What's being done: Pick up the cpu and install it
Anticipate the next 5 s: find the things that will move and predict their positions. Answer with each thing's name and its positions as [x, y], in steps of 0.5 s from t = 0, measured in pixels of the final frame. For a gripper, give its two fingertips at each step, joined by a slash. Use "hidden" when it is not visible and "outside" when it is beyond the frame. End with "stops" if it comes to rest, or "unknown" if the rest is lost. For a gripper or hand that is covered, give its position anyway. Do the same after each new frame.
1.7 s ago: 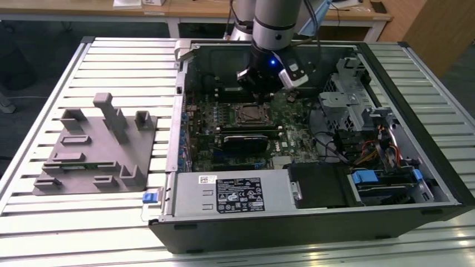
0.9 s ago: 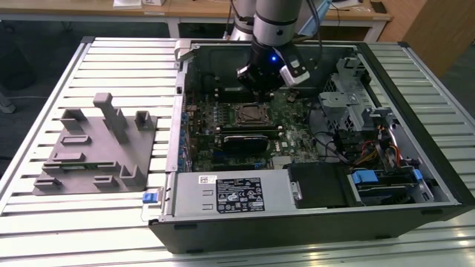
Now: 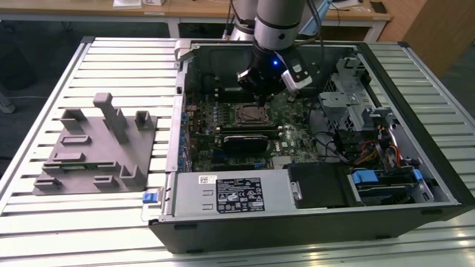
gripper: [260, 108]/[260, 108] [261, 112]/[261, 112] [261, 111]/[261, 111] [261, 110]/[261, 110] [262, 112]/[261, 112] [262, 115]/[262, 115] [263, 118]/[263, 118] [262, 119]/[262, 119] [259, 121]/[259, 121] [253, 121]/[253, 121] [250, 122]/[250, 122]

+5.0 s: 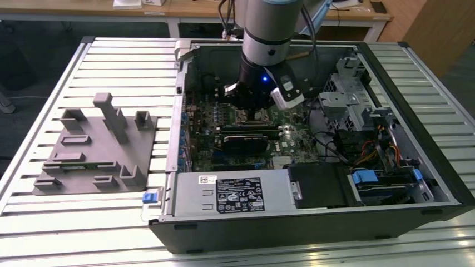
gripper: [250, 122]/[250, 122] [250, 123]/[250, 123] [249, 122]/[249, 122] [247, 123]/[247, 123] [243, 123]/[243, 123] [242, 125]/[242, 125] [242, 126]/[242, 126] [242, 125]/[241, 125] [241, 126]/[241, 126] stops

